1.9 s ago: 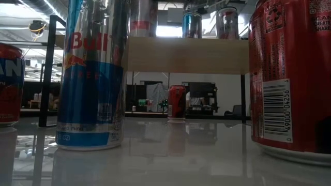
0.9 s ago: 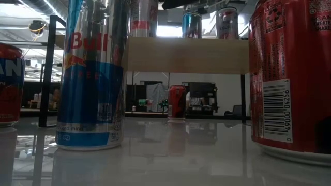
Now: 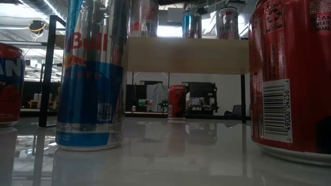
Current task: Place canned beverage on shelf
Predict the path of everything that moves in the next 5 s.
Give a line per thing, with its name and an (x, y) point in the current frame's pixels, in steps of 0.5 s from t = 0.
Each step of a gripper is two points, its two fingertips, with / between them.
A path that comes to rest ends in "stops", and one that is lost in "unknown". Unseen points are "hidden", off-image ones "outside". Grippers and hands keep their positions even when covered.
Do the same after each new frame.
robot's left gripper: (128, 15)/(124, 6) (130, 9)/outside (134, 11)/(133, 4) (128, 16)/(126, 10) stops
robot's right gripper: outside/(160, 1) outside/(164, 6) outside outside outside outside outside outside outside outside outside

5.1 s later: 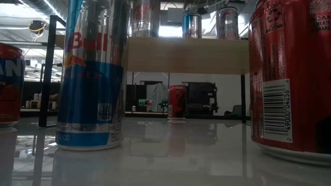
silver and red beverage can: (146, 13) (146, 13) (179, 5) (218, 4) (239, 11) (244, 13) (249, 13) (253, 13) stops
robot's right gripper: outside outside outside outside outside outside/(232, 0) outside outside outside outside outside

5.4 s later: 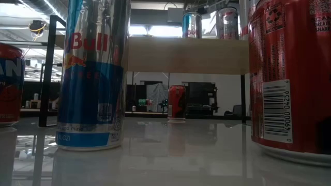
silver and red beverage can: (253, 13) (253, 13) (257, 15) (257, 25) (244, 97) (240, 114) stops
red Coca-Cola can: (297, 75) (297, 75) (297, 75) (297, 75) (285, 78) (281, 79) stops
robot's left gripper: (129, 15)/(128, 8) (129, 15)/(128, 8) (129, 15)/(128, 8) (131, 13)/(130, 5) (132, 12)/(131, 5) stops

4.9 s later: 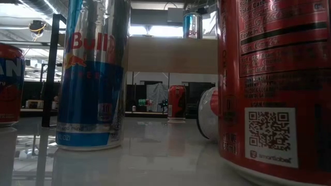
silver and red beverage can: (239, 114) (239, 114) (239, 114) (235, 114) (231, 114) (225, 63) (220, 22) hidden hidden (188, 0) (186, 0)
robot's left gripper: (133, 11)/(132, 3) (133, 11)/(132, 3) (133, 11)/(132, 3) (133, 11)/(132, 3) (133, 11)/(132, 3) (133, 11)/(132, 3) (134, 10)/(134, 1) (137, 7)/outside outside outside outside
robot's right gripper: outside outside outside outside outside outside outside/(311, 28) outside outside outside/(187, 3) outside/(187, 4)

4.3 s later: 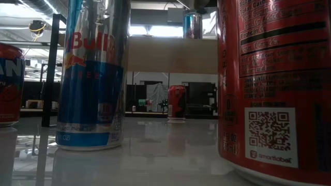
silver and red beverage can: (188, 0) (187, 0) (185, 0) (185, 1) (189, 4) (194, 7) (198, 10) (200, 10) (200, 11) (201, 11) (205, 12)
robot's left gripper: outside outside outside outside outside (170, 8)/outside (172, 5)/outside (172, 4)/outside (174, 2)/outside stops
robot's right gripper: outside outside/(186, 4) outside/(187, 6) outside/(184, 12) (181, 6)/(188, 20) (192, 24)/(197, 33) (193, 25)/(198, 34) (192, 25)/(198, 34) (191, 23)/(198, 34) (192, 22)/(199, 33) (198, 11)/(203, 25)

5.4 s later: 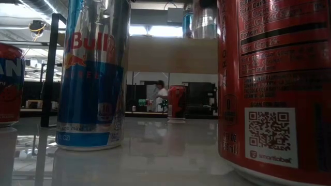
silver and red beverage can: (205, 12) (208, 13) (209, 13) (210, 13) (211, 13) (212, 13) (212, 13) (213, 13) stops
robot's left gripper: outside (175, 0)/outside (179, 3)/outside (192, 28)/(200, 19) (198, 23)/(207, 12) (199, 22)/(208, 11) (189, 32)/(198, 24) (186, 32)/(197, 24) (198, 37)/(211, 28) (205, 43)/(219, 34) (205, 46)/(217, 37)
robot's right gripper: (200, 4)/(205, 20) outside/(217, 8) outside/(235, 19) (243, 2)/(236, 26) (243, 5)/(235, 29) (244, 4)/(236, 29) outside/(241, 28) outside/(248, 25) outside/(249, 26) (264, 4)/(251, 30) (254, 9)/(246, 30)

